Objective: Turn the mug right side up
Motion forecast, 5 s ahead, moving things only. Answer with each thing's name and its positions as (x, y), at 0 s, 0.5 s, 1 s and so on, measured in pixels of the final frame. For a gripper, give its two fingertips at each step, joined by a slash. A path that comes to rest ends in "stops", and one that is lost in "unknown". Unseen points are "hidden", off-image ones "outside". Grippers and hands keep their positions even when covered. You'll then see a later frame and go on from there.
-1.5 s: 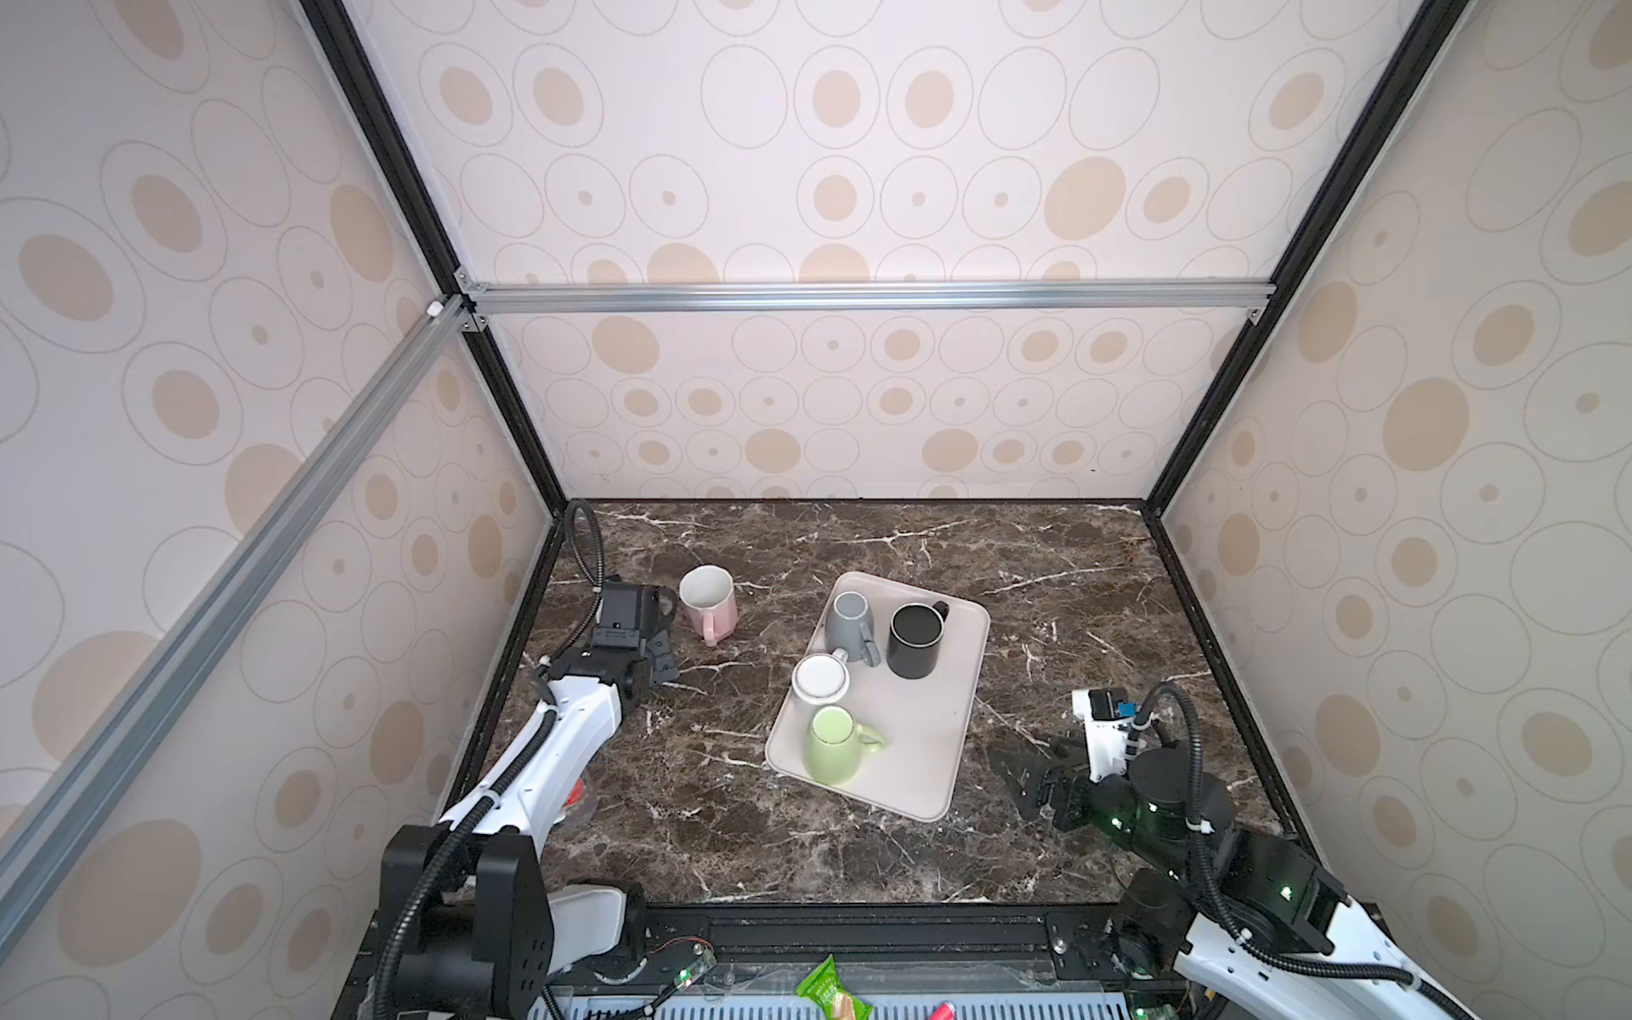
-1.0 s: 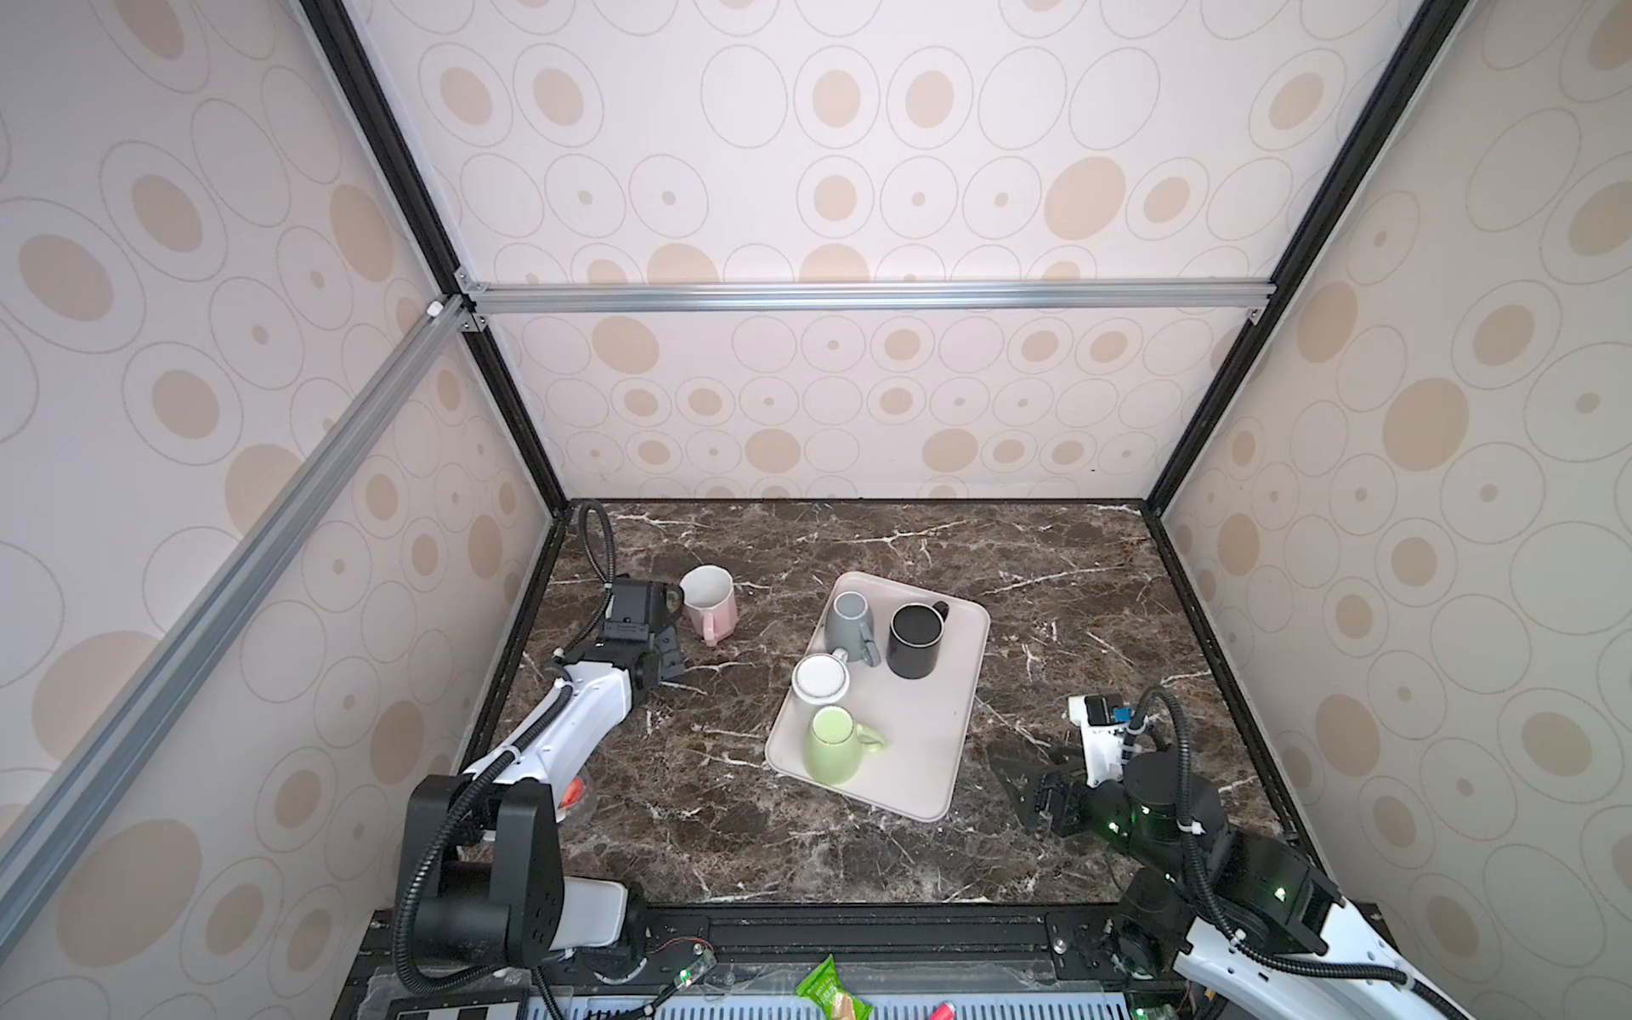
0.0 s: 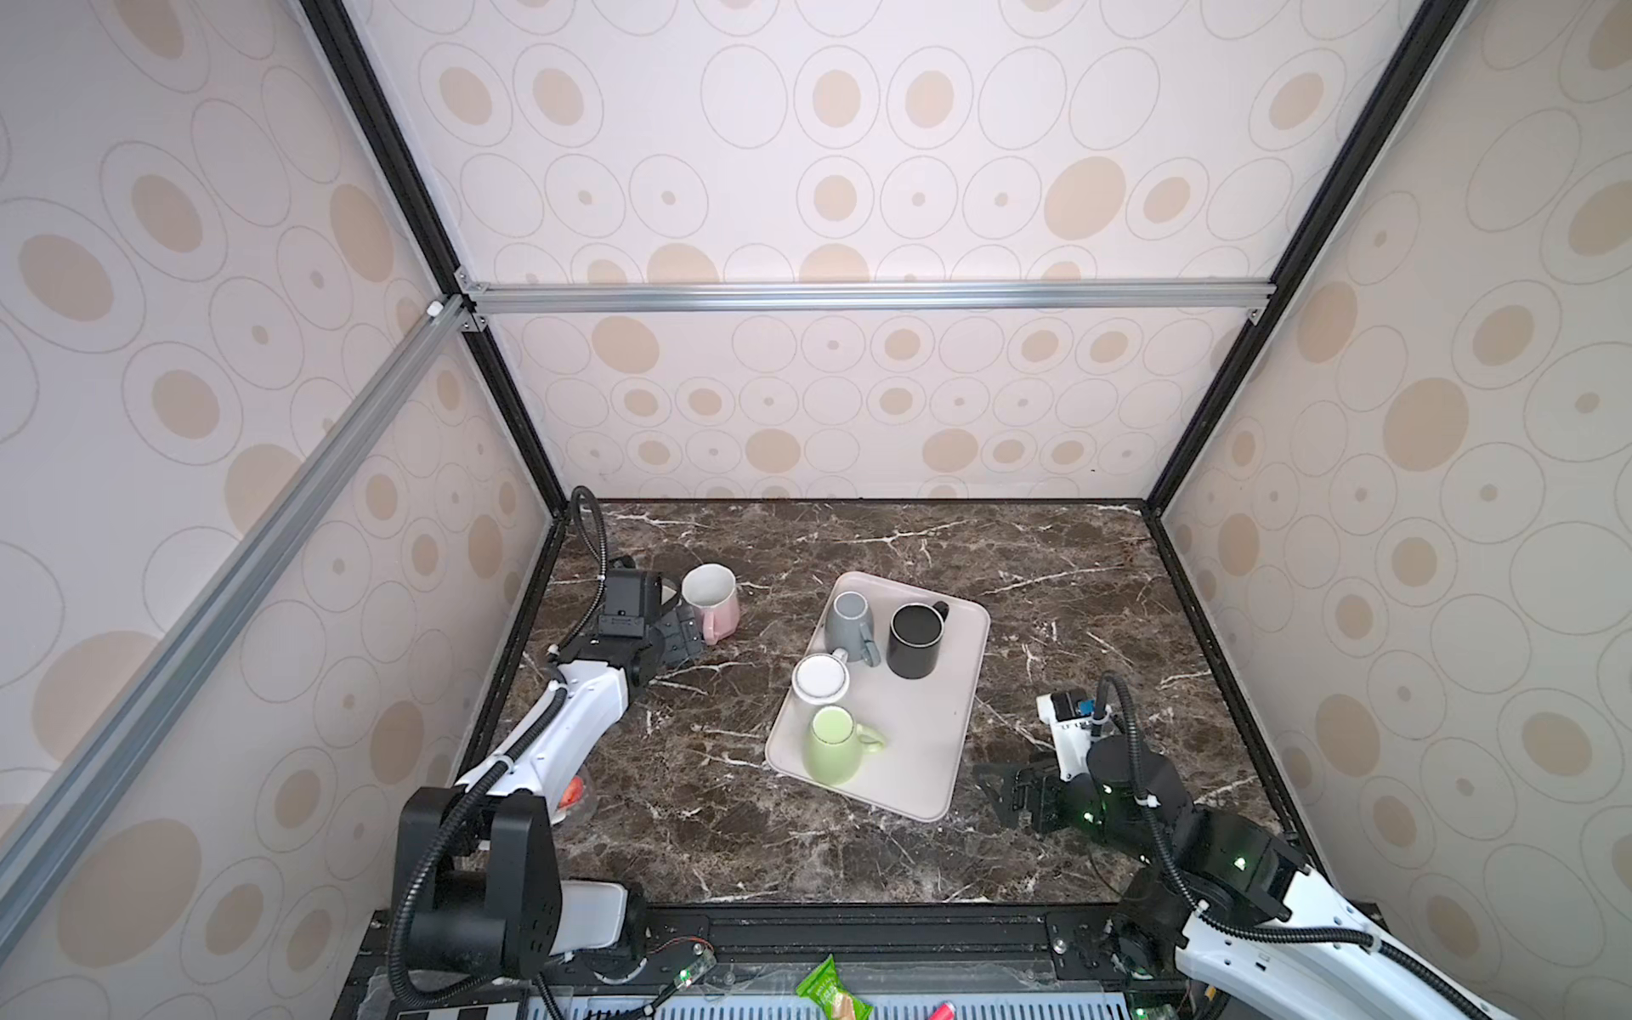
light green mug: (834, 745) (834, 745) (834, 745) (831, 741) (831, 737) (841, 717) (841, 717) (841, 717) (841, 717) (840, 715) (854, 716)
robot's left gripper: (617, 644)/(682, 626) (643, 643)/(708, 631) (677, 663)/(737, 659) (689, 671)/(746, 669) stops
robot's right gripper: (973, 769)/(1024, 758) (924, 765)/(974, 739) (860, 740)/(901, 706) (840, 747)/(873, 709) (831, 753)/(861, 722) (856, 740)/(891, 717) (879, 724)/(918, 706) (869, 727)/(896, 706) (870, 730)/(886, 714) stops

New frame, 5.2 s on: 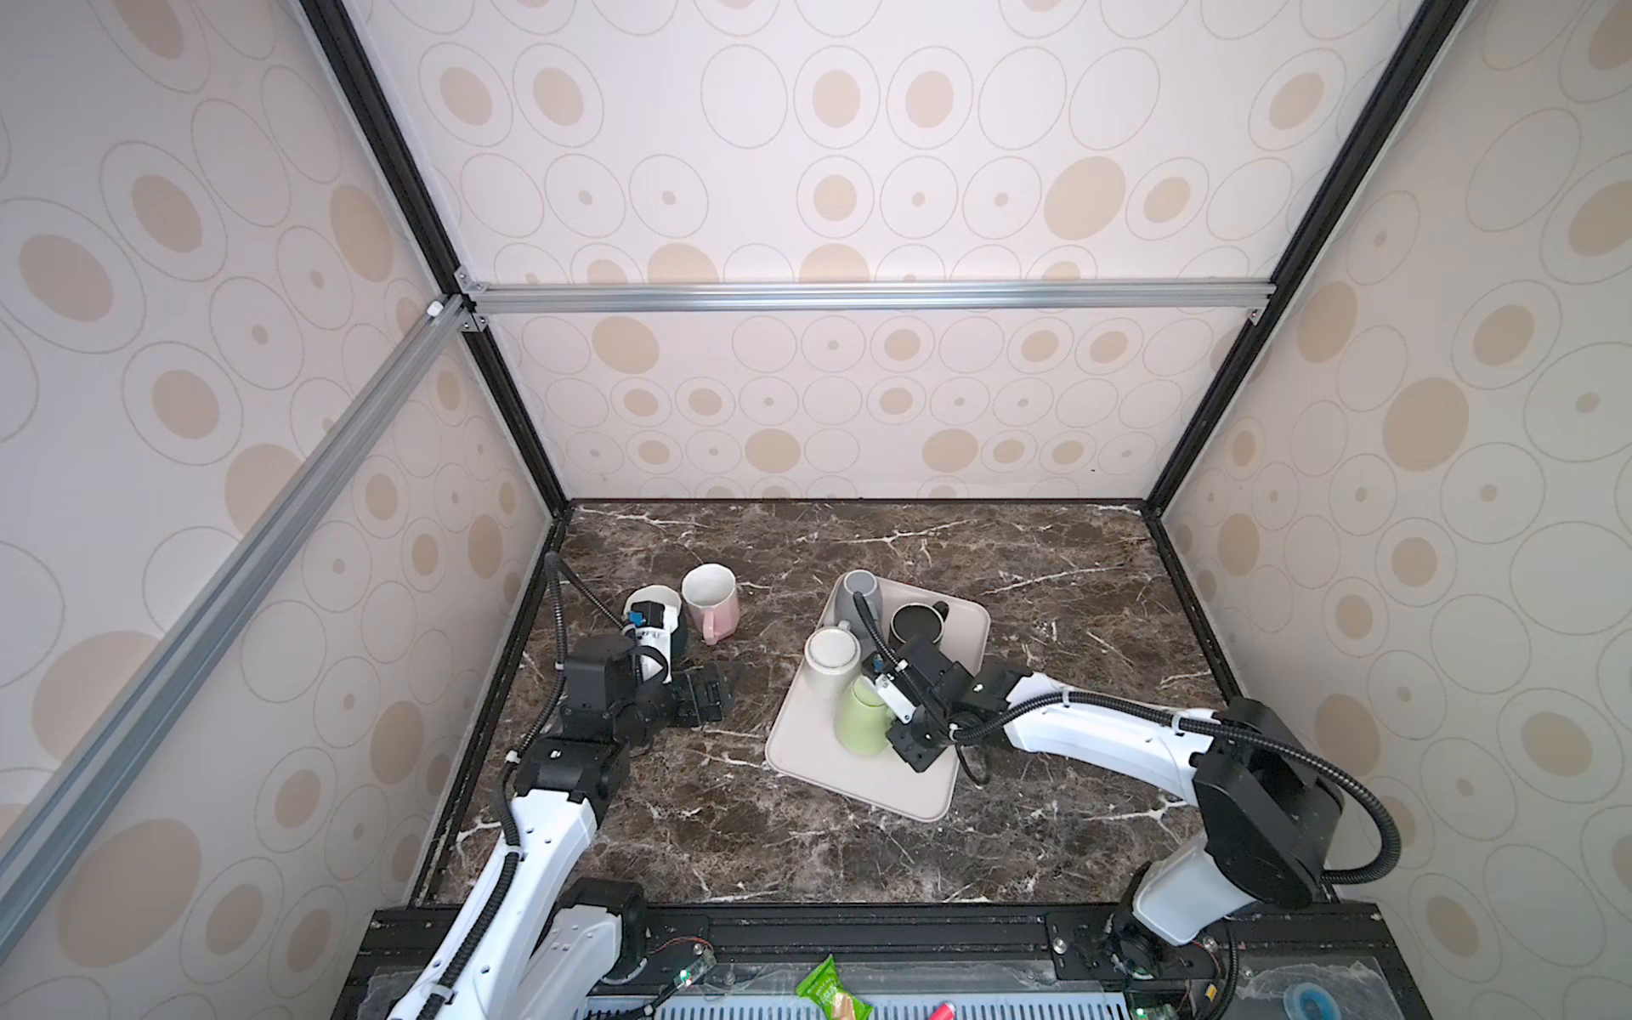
light green mug: (864, 717) (885, 713) (893, 710) (891, 709) (885, 710) (882, 711) (873, 715) (870, 718) (880, 701) (891, 679) (897, 666)
robot's left gripper: (686, 672)/(743, 669) (685, 671)/(743, 669) (684, 670)/(741, 668) (684, 670)/(741, 668) (684, 670)/(741, 668) (684, 670)/(741, 668) (684, 670)/(742, 669) (684, 671)/(742, 669) (686, 667)/(743, 667) (708, 668)/(757, 668) (739, 662)/(779, 662)

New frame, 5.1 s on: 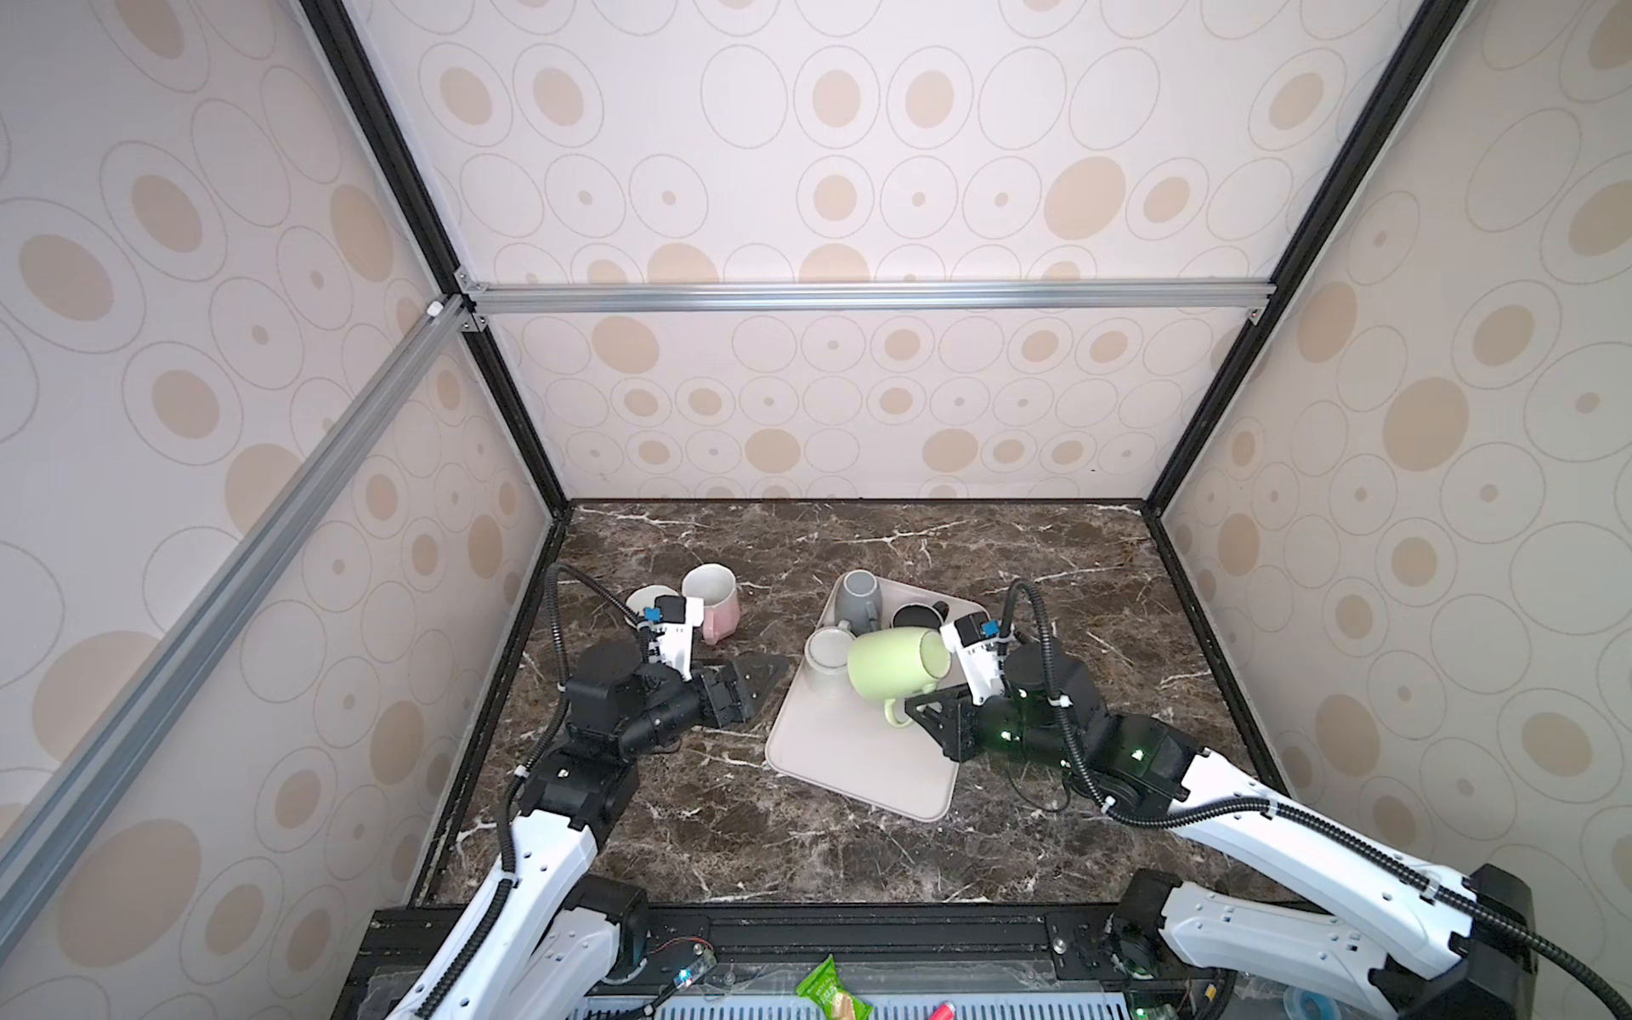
light green mug: (898, 663) (910, 617) (926, 620) (957, 632) (959, 632) (956, 630) (947, 601) (941, 593) (934, 586) stops
robot's left gripper: (745, 663)/(785, 662) (794, 668)/(832, 667) (845, 652)/(883, 653) (858, 657)/(896, 659) (859, 654)/(897, 657) (838, 637)/(884, 657) (836, 621)/(884, 669) (858, 615)/(909, 666) (869, 594)/(925, 639) (889, 609)/(934, 647) (884, 602)/(917, 622)
robot's right gripper: (908, 702)/(914, 700) (916, 656)/(921, 655) (923, 659)/(927, 658) (932, 649)/(934, 649) (933, 647)/(935, 647) (925, 639)/(927, 640) (918, 595)/(920, 596) (914, 579)/(916, 581) (911, 568)/(912, 570) stops

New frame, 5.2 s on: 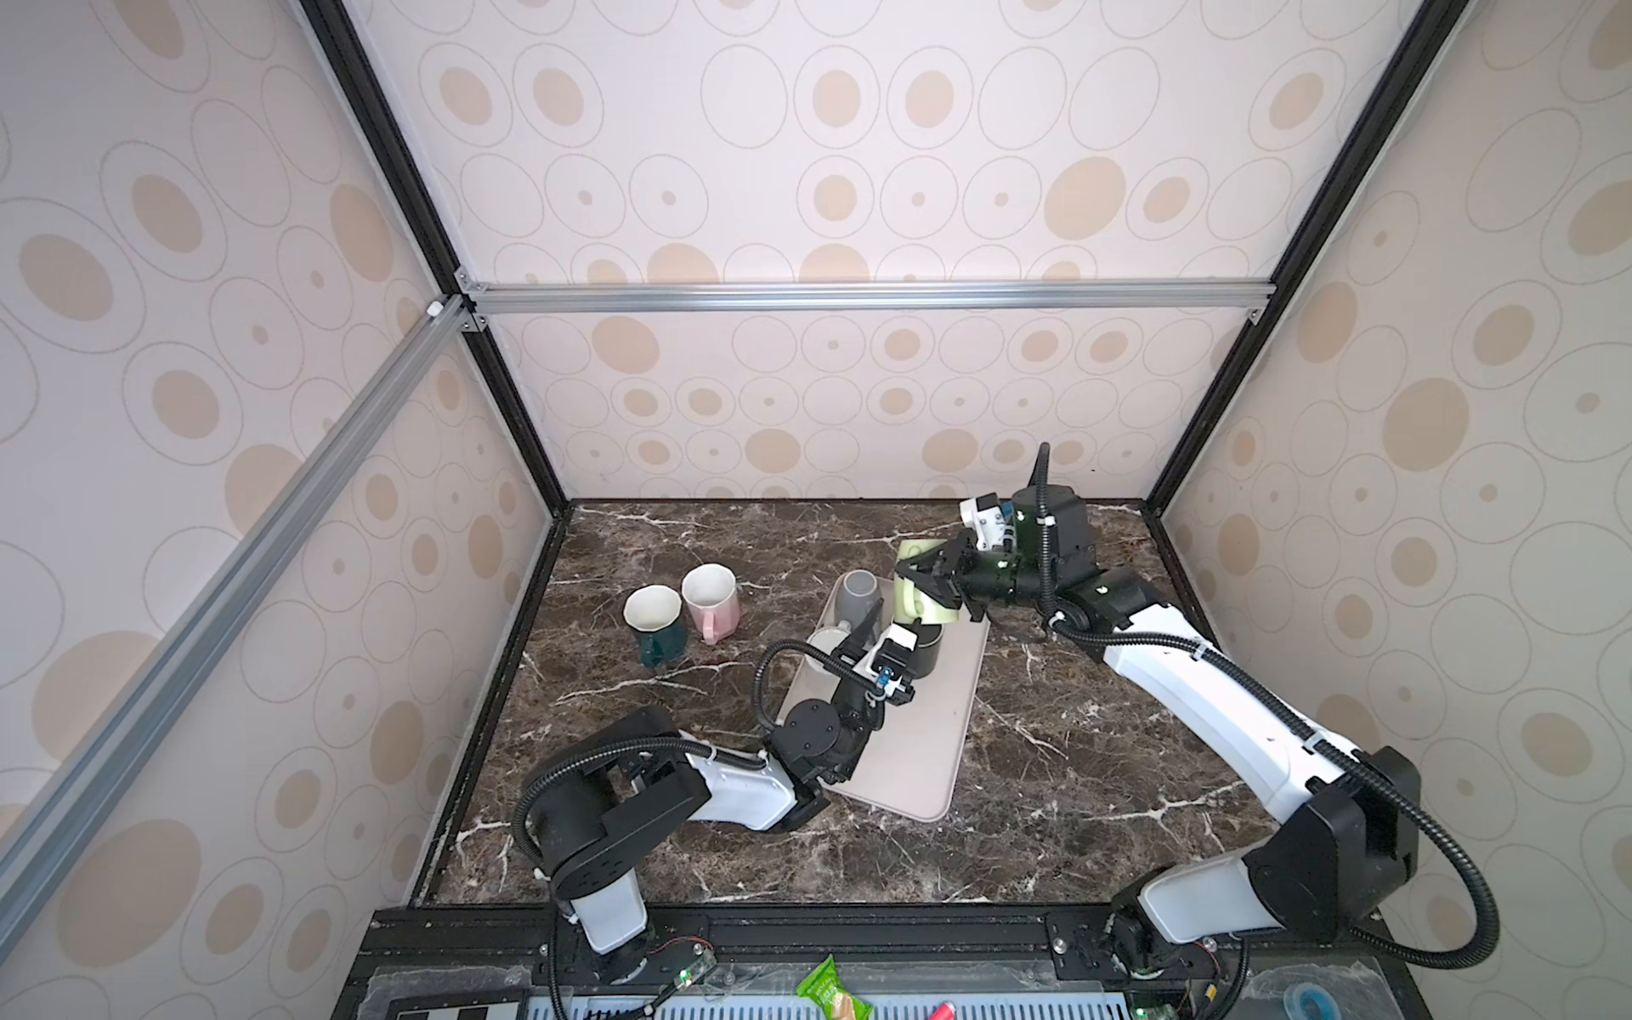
light green mug: (926, 581) (933, 584) (935, 587) (940, 597) (937, 603) (919, 617) (904, 632) (883, 641) (841, 623) (821, 615) (798, 609)
robot's left gripper: (882, 601)/(917, 619) (884, 617)/(921, 638) (898, 615)/(932, 634) (911, 604)/(934, 616) (909, 600)/(914, 602) (891, 617)/(897, 619) (870, 641)/(875, 644) (852, 639)/(858, 640) (803, 626)/(808, 626) (786, 609)/(791, 610) (766, 609)/(772, 610)
robot's right gripper: (901, 566)/(903, 568) (908, 568)/(909, 570) (909, 568)/(911, 570) (913, 575)/(915, 577) (918, 566)/(919, 569) (908, 554)/(922, 583) (947, 562)/(972, 585) (971, 598)/(1003, 616) (972, 638)/(1007, 652) (976, 663)/(1010, 675) (982, 672)/(1016, 680)

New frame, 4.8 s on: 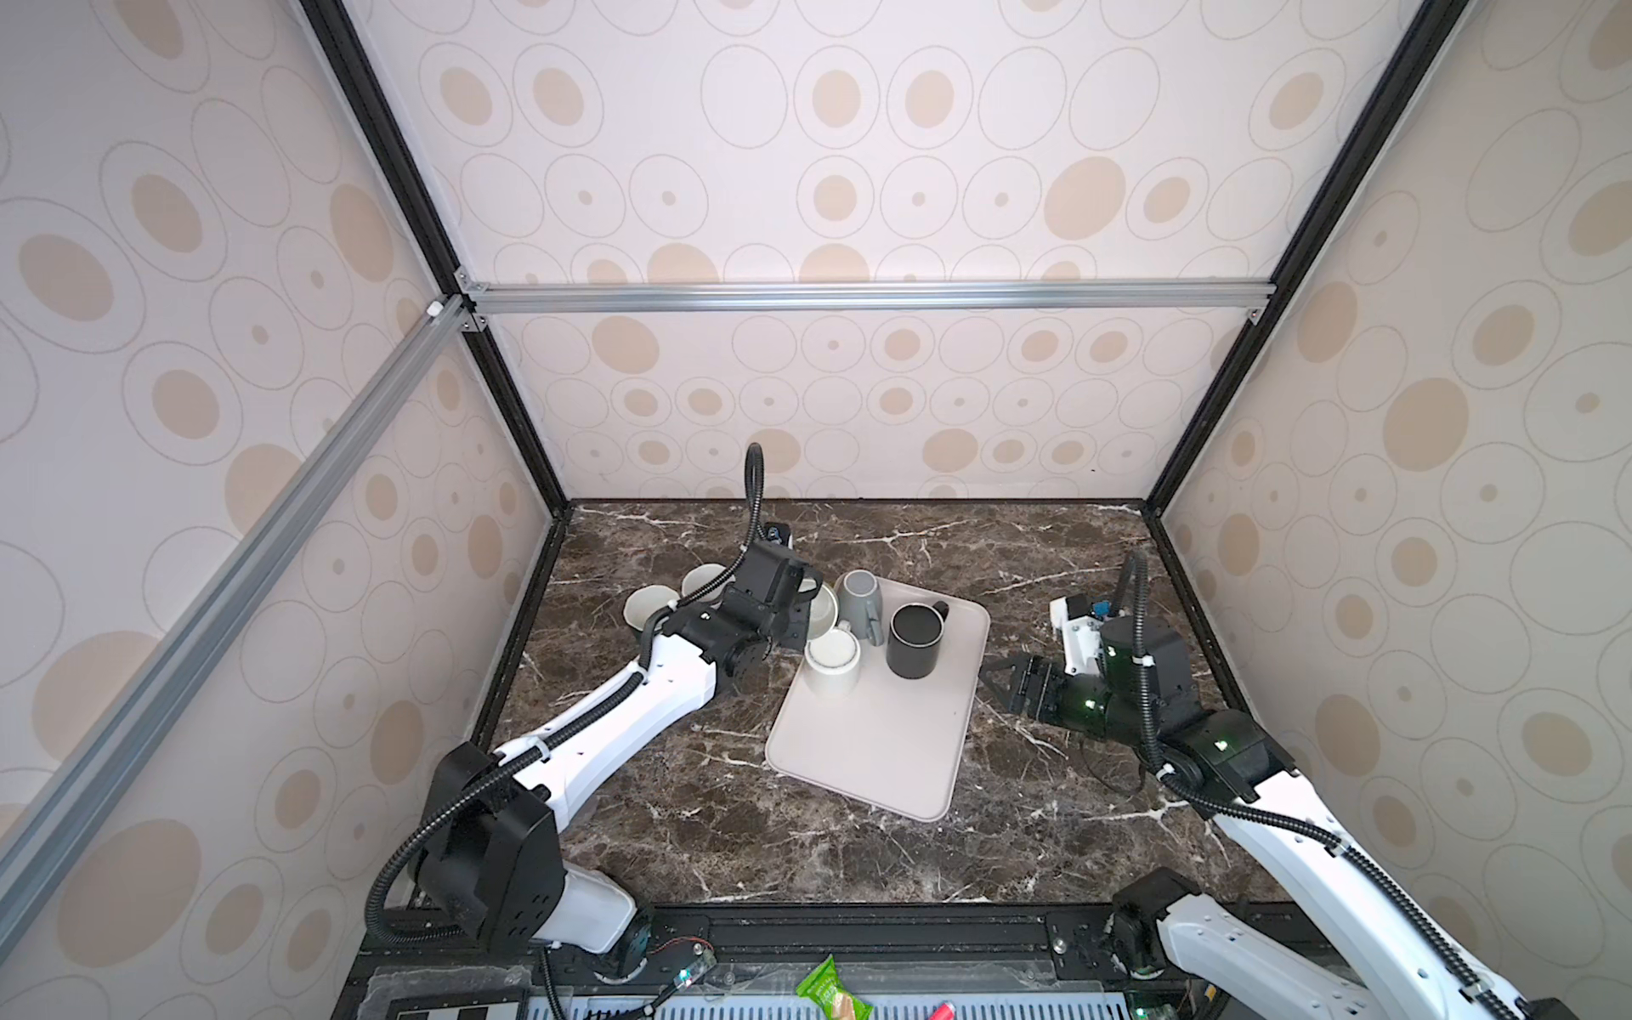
light green mug: (806, 607) (785, 612) (783, 592) (789, 599) (785, 597) stops
robot's left gripper: (775, 601)/(781, 602) (754, 605)/(759, 606) (758, 584)/(762, 585) (758, 586)/(763, 587) (752, 592)/(757, 593) (739, 578)/(773, 583) (725, 574)/(786, 583) (738, 653)/(800, 666) (744, 703)/(797, 707) (752, 712)/(794, 713) (773, 728)/(794, 730)
robot's right gripper: (982, 670)/(1016, 680) (980, 694)/(1014, 702) (986, 712)/(1020, 720) (989, 728)/(1024, 737) (987, 730)/(1025, 740) (985, 732)/(1028, 743) (978, 740)/(1019, 752) (977, 746)/(1020, 760) (956, 724)/(989, 737) (953, 720)/(982, 731) (950, 719)/(968, 725)

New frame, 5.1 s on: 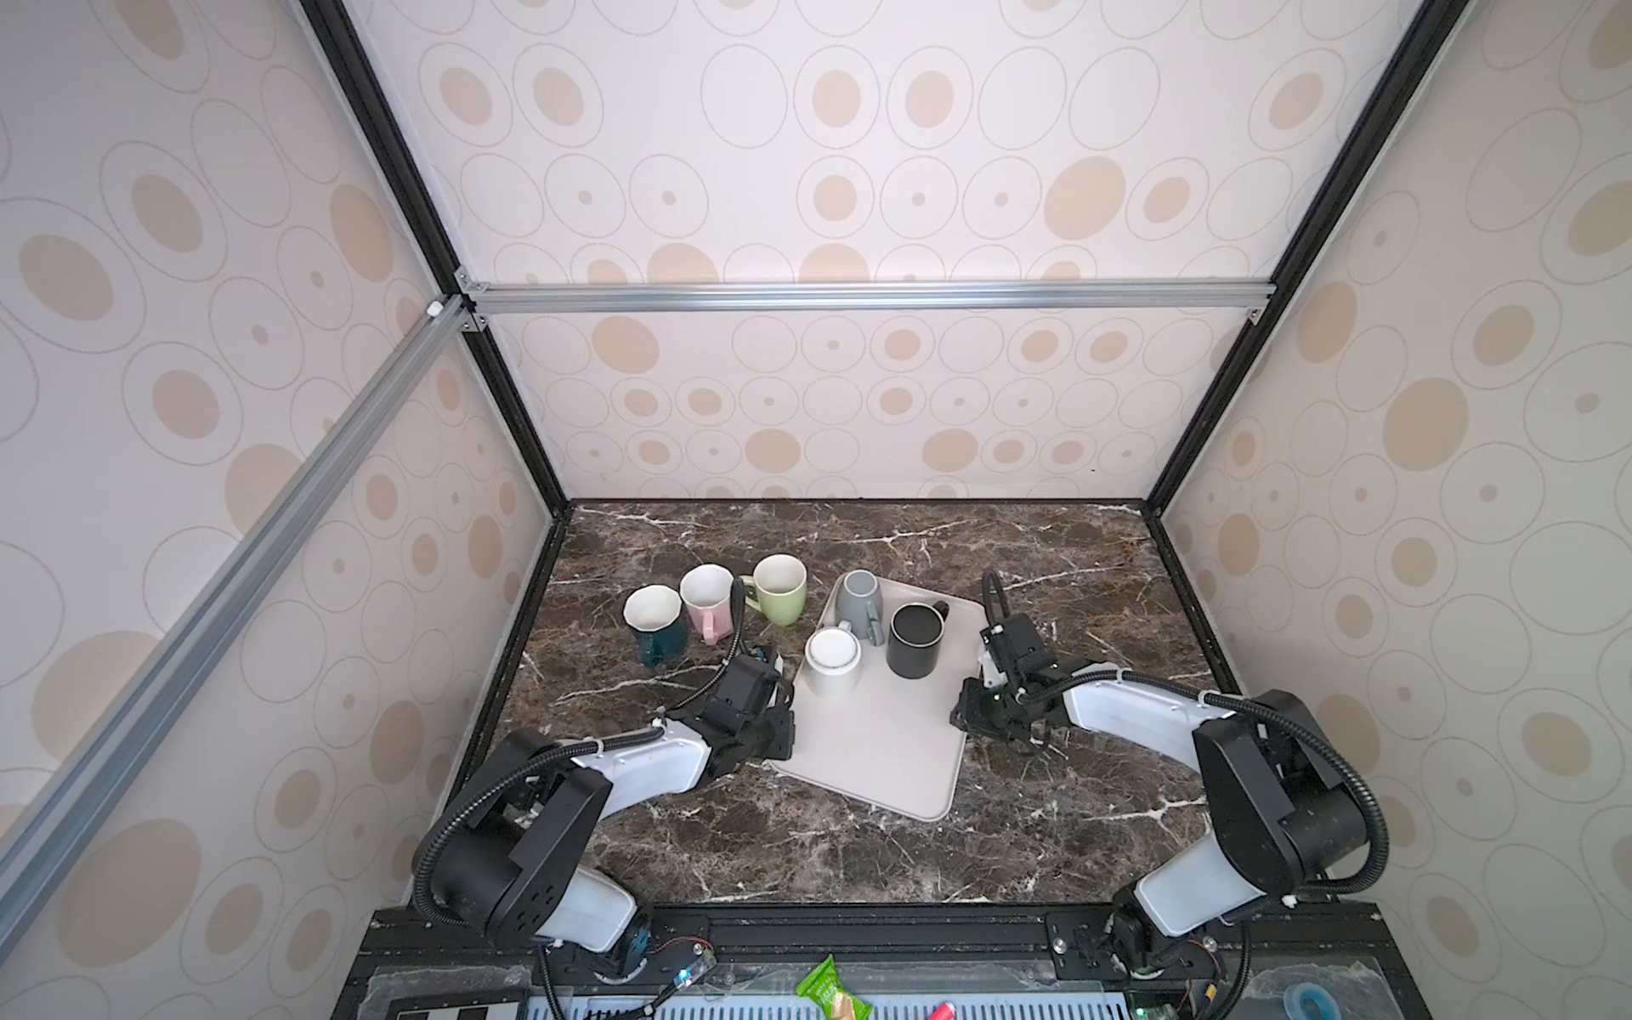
white mug: (831, 655) (852, 668) (877, 681) (877, 681) (877, 681) (877, 681) (877, 681) (897, 717) (915, 737) stops
beige tray: (880, 696) (908, 699) (933, 701) stops
robot's left gripper: (778, 728)/(793, 729) (813, 756)/(824, 758) (849, 772)/(880, 778) (825, 763)/(886, 779) (753, 731)/(814, 734) (740, 755)/(801, 758) (732, 765)/(792, 767) (727, 769)/(789, 770) (748, 734)/(810, 740) (824, 678)/(883, 684) (850, 680)/(907, 689)
robot's right gripper: (949, 715)/(967, 720) (970, 703)/(987, 705) (981, 693)/(1012, 695) (945, 678)/(988, 684) (864, 675)/(923, 669) (848, 686)/(907, 675) (847, 687)/(900, 673) (869, 734)/(916, 706) (892, 748)/(944, 715) (931, 760)/(988, 747) (946, 786)/(1001, 779)

